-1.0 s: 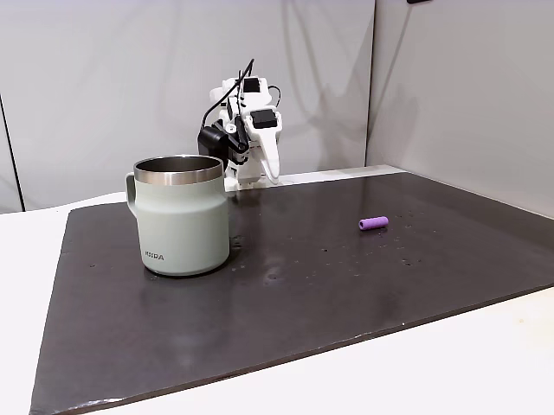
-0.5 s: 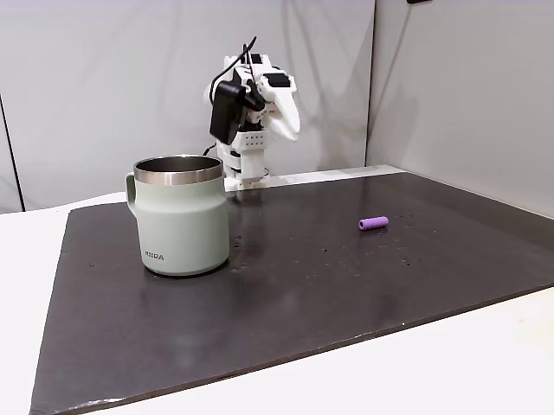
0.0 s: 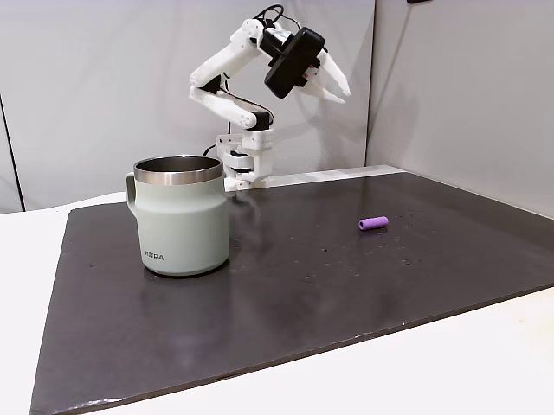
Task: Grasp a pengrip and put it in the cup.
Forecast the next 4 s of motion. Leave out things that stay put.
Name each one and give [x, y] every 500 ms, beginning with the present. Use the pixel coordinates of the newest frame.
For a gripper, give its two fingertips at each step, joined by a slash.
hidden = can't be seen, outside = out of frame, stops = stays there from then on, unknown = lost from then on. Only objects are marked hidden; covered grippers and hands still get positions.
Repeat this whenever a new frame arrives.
purple pen grip: [373, 223] [373, 223] [373, 223] [373, 223] [373, 223] [373, 223] [362, 220] [339, 143] [235, 85]
white robot gripper: [348, 94]/[344, 102] [387, 97]/[375, 109] [429, 114]/[396, 130] [407, 179]/[375, 179] [402, 215]/[370, 204] [379, 227]/[364, 217] [368, 222]/[360, 216] [345, 144]/[339, 139] [236, 84]/[235, 82]

